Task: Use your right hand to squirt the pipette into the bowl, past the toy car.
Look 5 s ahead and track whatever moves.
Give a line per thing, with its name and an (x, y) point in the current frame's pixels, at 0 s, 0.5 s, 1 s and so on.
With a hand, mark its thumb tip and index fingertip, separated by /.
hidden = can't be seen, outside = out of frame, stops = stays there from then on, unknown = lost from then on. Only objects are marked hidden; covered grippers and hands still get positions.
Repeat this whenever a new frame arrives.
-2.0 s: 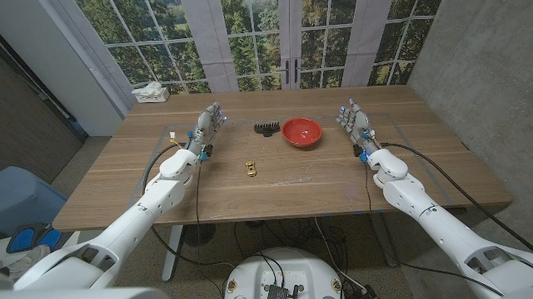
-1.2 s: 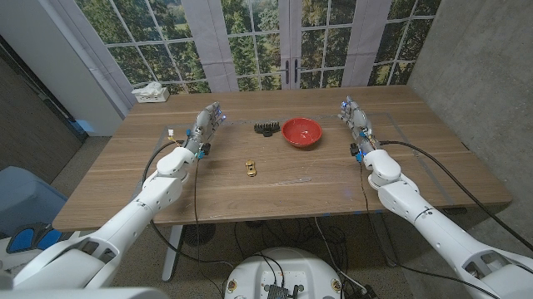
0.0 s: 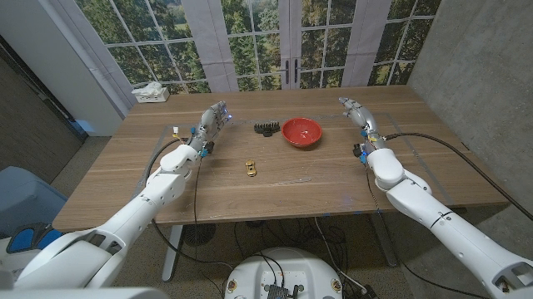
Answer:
right robot hand: (344, 114)/(341, 100) (338, 112)/(339, 101) (332, 110)/(337, 101) (327, 109)/(335, 103) (326, 114)/(334, 106) (324, 119)/(333, 110) (320, 126)/(328, 114) (315, 133)/(322, 119) (309, 140)/(317, 126) (305, 147)/(312, 133) (304, 152)/(309, 139)

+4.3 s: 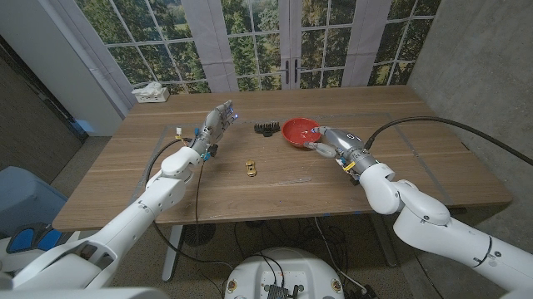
right robot hand: (306, 145)/(313, 130) (304, 150)/(310, 137) (303, 156)/(307, 143) (301, 162)/(305, 149) (301, 168)/(304, 155) (301, 174)/(303, 160) (301, 179)/(301, 165) (301, 182)/(300, 170) (302, 184)/(301, 174) (304, 184)/(303, 176) (306, 184)/(305, 177)

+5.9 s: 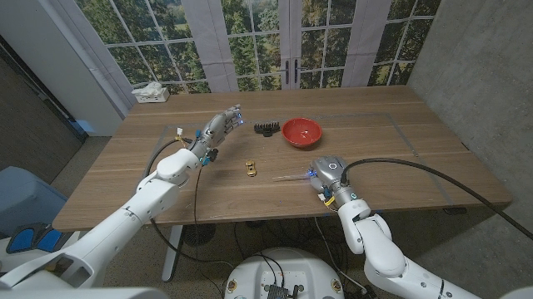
clear plastic pipette: (293, 177) (296, 167) (297, 159) (295, 152) (293, 145) (291, 143) (288, 142) stops
left robot hand: (243, 122)/(239, 115) (246, 124)/(247, 119) (249, 124)/(253, 119) (257, 126)/(263, 121) (267, 130)/(275, 125) (271, 135)/(278, 127) (275, 138)/(279, 129) (277, 140)/(282, 130) (280, 138)/(283, 134) (283, 141)/(286, 138) (284, 141)/(287, 137)
right robot hand: (311, 179)/(310, 174) (315, 171)/(314, 164) (316, 162)/(315, 156) (315, 155)/(314, 149) (313, 149)/(311, 142) (311, 146)/(308, 139) (308, 143)/(306, 137) (306, 142)/(304, 135) (304, 140)/(301, 134) stops

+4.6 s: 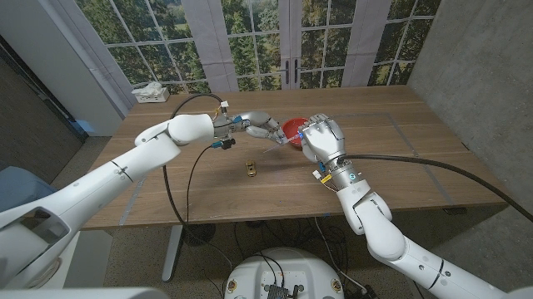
clear plastic pipette: (285, 142) (286, 139) (285, 138) (282, 135) (281, 135) (281, 133) (281, 130) (280, 126) (283, 124) (285, 123) (287, 122)
left robot hand: (283, 142)/(286, 139) (284, 140)/(287, 136) (285, 143)/(287, 135) (285, 140)/(286, 135) (285, 140)/(284, 134) (285, 139)/(283, 132) (284, 135)/(284, 129) (284, 130)/(285, 126) (287, 129)/(288, 125) (290, 128)/(290, 123) (292, 128)/(292, 123)
right robot hand: (303, 139)/(300, 133) (304, 137)/(301, 130) (304, 137)/(301, 130) (302, 136)/(298, 129) (300, 135)/(296, 126) (302, 132)/(299, 116) (308, 129)/(308, 112) (313, 126)/(317, 116) (310, 125)/(314, 116) (306, 124)/(312, 116) (304, 122)/(307, 115)

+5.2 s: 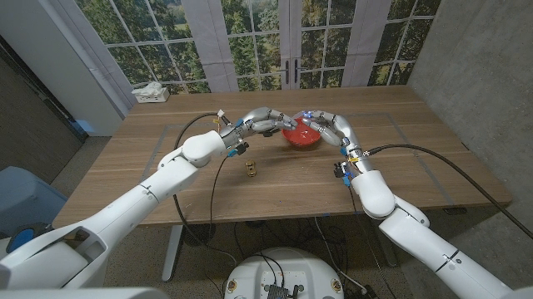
clear plastic pipette: (288, 122) (291, 122) (293, 123) (295, 123) (295, 123) stops
left robot hand: (293, 128)/(293, 123) (296, 128)/(296, 123) (299, 129)/(299, 124) (301, 130)/(301, 124) (303, 130)/(302, 124) (304, 131)/(303, 124) (304, 131)/(303, 124) (305, 131)/(304, 125) (306, 133)/(305, 125) (307, 133)/(306, 126) (309, 134)/(308, 128)
right robot hand: (303, 120)/(305, 115) (302, 119)/(303, 113) (300, 116)/(301, 111) (300, 115)/(299, 111) (298, 113)/(299, 107) (299, 112)/(301, 106) (302, 111)/(303, 105) stops

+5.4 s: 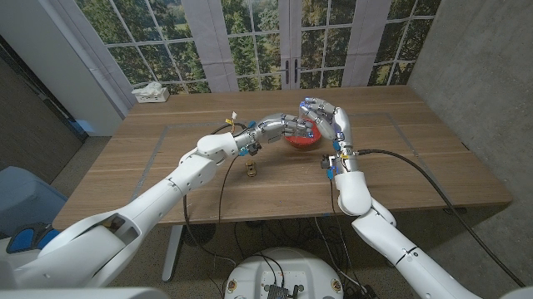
clear plastic pipette: (300, 123) (301, 123) (302, 123) (306, 116) (311, 115) (306, 115) (302, 115) stops
left robot hand: (311, 135)/(310, 129) (312, 135)/(311, 130) (305, 130)/(309, 124) (297, 128)/(298, 120) (284, 121)/(282, 113) (281, 120)/(282, 115) (282, 118)/(284, 115) (292, 120)/(294, 115) (296, 122)/(299, 118) stops
right robot hand: (303, 110)/(301, 104) (306, 106)/(306, 102) (311, 105)/(312, 101) (319, 103)/(321, 99) (329, 102)/(328, 98) (324, 103)/(322, 99) (319, 103)/(316, 99) (313, 104)/(311, 100) stops

